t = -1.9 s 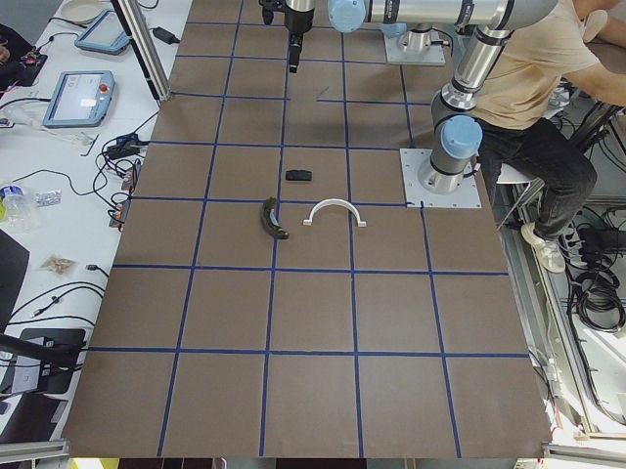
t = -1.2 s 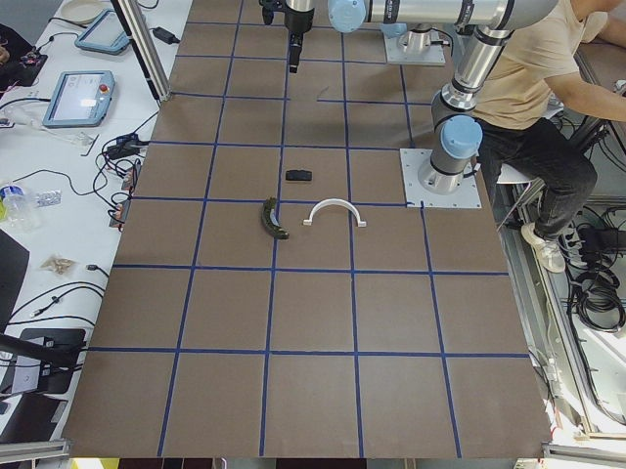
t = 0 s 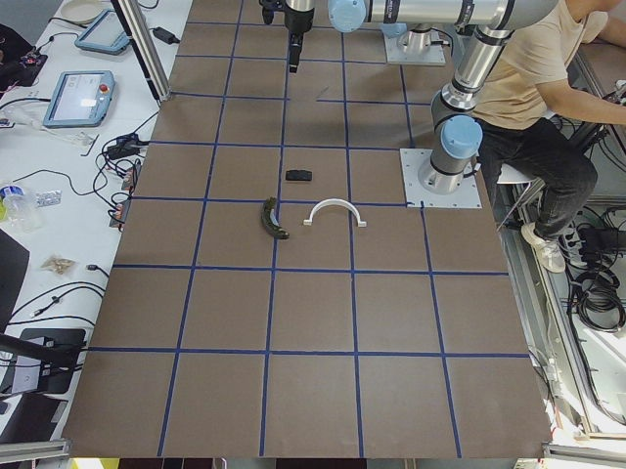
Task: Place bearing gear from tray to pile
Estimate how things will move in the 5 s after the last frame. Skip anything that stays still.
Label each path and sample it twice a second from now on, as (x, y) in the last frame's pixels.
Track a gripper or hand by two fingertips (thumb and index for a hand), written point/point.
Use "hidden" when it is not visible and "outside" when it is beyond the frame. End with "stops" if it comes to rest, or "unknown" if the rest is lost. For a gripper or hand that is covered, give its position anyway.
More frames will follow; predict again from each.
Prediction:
hand on the left: outside outside outside outside outside outside outside (619, 119)/(618, 132) (607, 115)/(604, 127) (594, 110)/(590, 122) (590, 111)/(585, 122)
robot's left gripper: (292, 73)/(295, 53) (292, 73)/(295, 53) (293, 73)/(295, 53) (293, 73)/(295, 53) (293, 73)/(295, 53) (293, 73)/(295, 53) (293, 73)/(295, 53) (293, 73)/(295, 53) (293, 74)/(295, 54) (294, 90)/(296, 70) (291, 111)/(293, 93)
robot's right gripper: outside outside outside (280, 16)/(280, 15) (284, 48)/(284, 46) (290, 77)/(291, 75) (299, 100)/(299, 98) (299, 105)/(299, 102) (287, 92)/(290, 80) (274, 49)/(276, 38) (278, 15)/(278, 4)

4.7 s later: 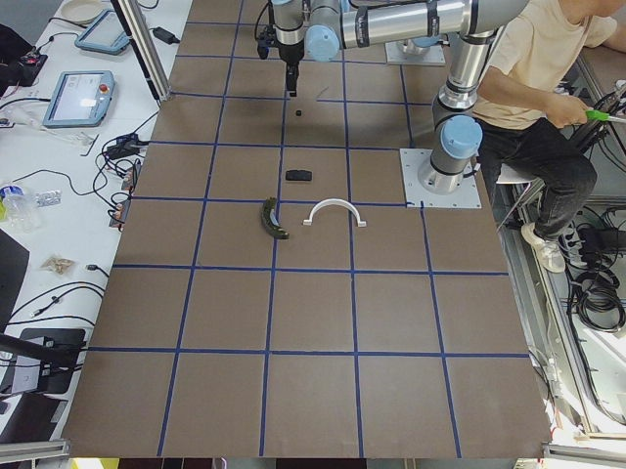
small black bearing gear: (298, 112) (298, 112) (298, 112) (295, 115) (288, 120) (282, 127) (282, 163) (294, 184) (304, 193) stops
hand on the left: (590, 108)/(585, 120) (590, 112)/(585, 124) (590, 116)/(585, 127) outside outside outside outside outside outside (604, 116)/(602, 130) (568, 112)/(565, 124)
robot's left gripper: (293, 97)/(295, 78) (290, 119)/(293, 101) (295, 122)/(297, 105) (297, 118)/(299, 104) (295, 115)/(295, 111) (281, 129)/(282, 125) (280, 168)/(281, 163) (296, 188)/(297, 183) (305, 196)/(305, 191) (300, 200)/(303, 181) (278, 162)/(281, 139)
robot's right gripper: (274, 35)/(276, 24) (281, 5)/outside outside outside outside outside outside outside outside outside outside

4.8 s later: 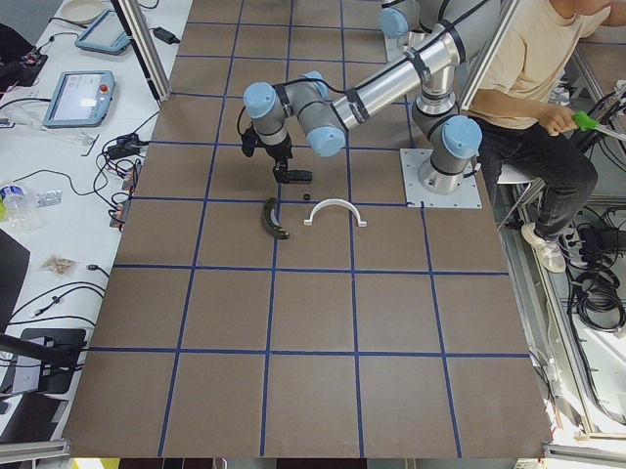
hand on the left: (574, 115)/(572, 127) (556, 107)/(552, 119) (537, 98)/(531, 111) (541, 101)/(536, 116) (551, 102)/(547, 120) (559, 81)/(560, 93) (567, 59)/(573, 66) (572, 46)/(582, 49) (573, 46)/(584, 49) (579, 48)/(588, 50) (580, 46)/(589, 47)
hand on the right: outside outside (519, 121)/(517, 131) (530, 124)/(528, 134) (542, 128)/(539, 137) (543, 126)/(541, 135) stops
robot's left gripper: (287, 183)/(290, 160) (272, 119)/(275, 96) (283, 82)/(286, 61) (291, 81)/(294, 62) (290, 81)/(292, 61) (288, 82)/(290, 62) (289, 82)/(291, 62) (289, 93)/(291, 73) (291, 115)/(293, 96) (298, 112)/(299, 96) (300, 117)/(301, 102)
robot's right gripper: outside outside outside (278, 23)/(277, 21) (285, 58)/(285, 55) (298, 92)/(298, 89) (301, 108)/(301, 105) (291, 98)/(292, 87) (283, 52)/(286, 41) (297, 13)/(300, 2) outside

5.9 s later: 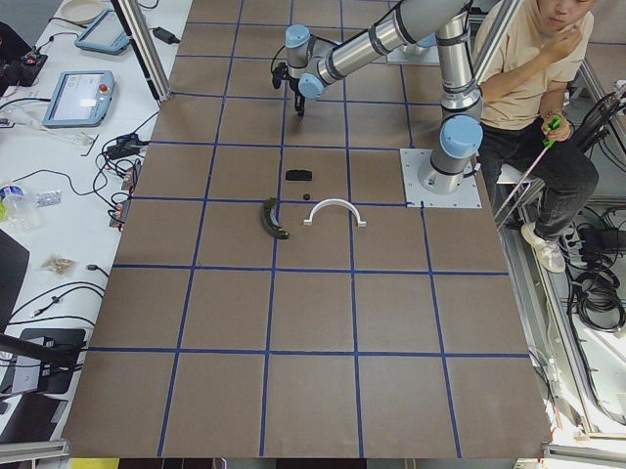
small black bearing gear: (300, 113) (292, 137) (283, 161) (287, 179) (294, 195) stops
hand on the left: (567, 31)/(580, 29) (560, 28)/(573, 28) (552, 24)/(566, 27) (551, 23)/(565, 26) (553, 23)/(566, 26) (552, 25)/(565, 28) (558, 77)/(563, 85) (558, 124)/(559, 137) (547, 135)/(550, 150) (537, 138)/(540, 152) (534, 137)/(537, 151)
hand on the right: (546, 123)/(544, 133) (546, 123)/(544, 133) (546, 123)/(544, 133) (545, 123)/(543, 133) (545, 123)/(543, 133) (545, 123)/(543, 133) (549, 126)/(546, 136) (554, 131)/(553, 145) (558, 158)/(560, 177) (558, 213)/(553, 227) (559, 210)/(555, 223)
robot's left gripper: (300, 116)/(301, 112) (288, 121)/(288, 117) (282, 161)/(283, 156) (287, 196)/(289, 191) (296, 200)/(296, 195) (291, 201)/(293, 191) (281, 179)/(285, 159) (272, 113)/(277, 95) (281, 71)/(285, 53) (293, 65)/(297, 47) (294, 65)/(298, 47)

